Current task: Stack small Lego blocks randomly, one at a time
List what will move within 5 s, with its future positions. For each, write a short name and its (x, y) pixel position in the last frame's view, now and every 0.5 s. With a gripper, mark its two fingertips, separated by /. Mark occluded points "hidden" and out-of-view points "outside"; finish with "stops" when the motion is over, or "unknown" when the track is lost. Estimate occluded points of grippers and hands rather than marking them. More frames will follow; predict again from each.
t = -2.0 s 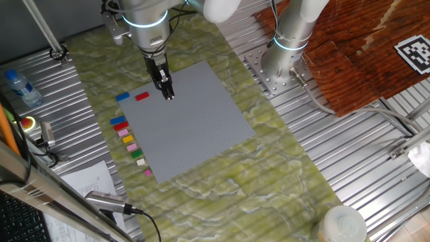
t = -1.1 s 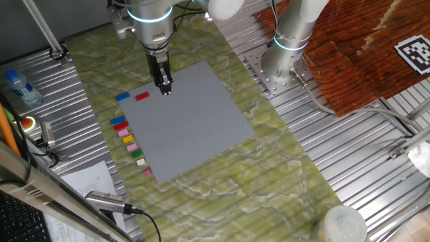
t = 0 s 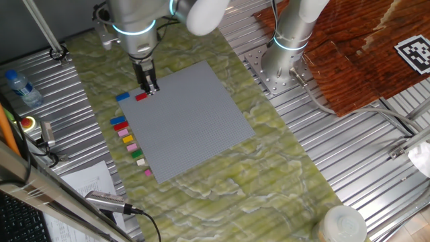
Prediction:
gripper: (150, 95)/(150, 95) (144, 99)/(144, 99) (143, 100)/(143, 100) (143, 100)/(143, 100) (143, 100)/(143, 100) (139, 102)/(139, 102) (127, 104)/(127, 104) (119, 109)/(119, 109) (118, 113)/(115, 109) (114, 117)/(112, 113) (116, 120)/(113, 113)

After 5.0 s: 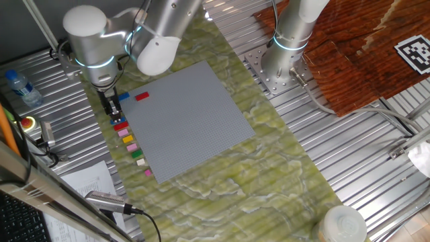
blue lego brick: (118, 120) (118, 120) (118, 120) (118, 120) (118, 120) (118, 120) (118, 120) (118, 120) (118, 120) (118, 120) (121, 111)

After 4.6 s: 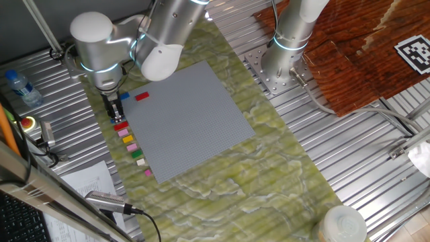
blue lego brick: (118, 120) (122, 109) (128, 100) (140, 98) (151, 96) (156, 96) (157, 97) (157, 97) (159, 96) (162, 95) (164, 94)
gripper: (117, 121)/(116, 118) (115, 116)/(114, 113) (125, 103)/(124, 100) (145, 93)/(144, 91) (154, 97)/(153, 95) (155, 98)/(154, 96) (156, 98)/(155, 95) (156, 98)/(155, 96) (156, 98)/(155, 96) (159, 97)/(157, 95) (163, 94)/(162, 92)

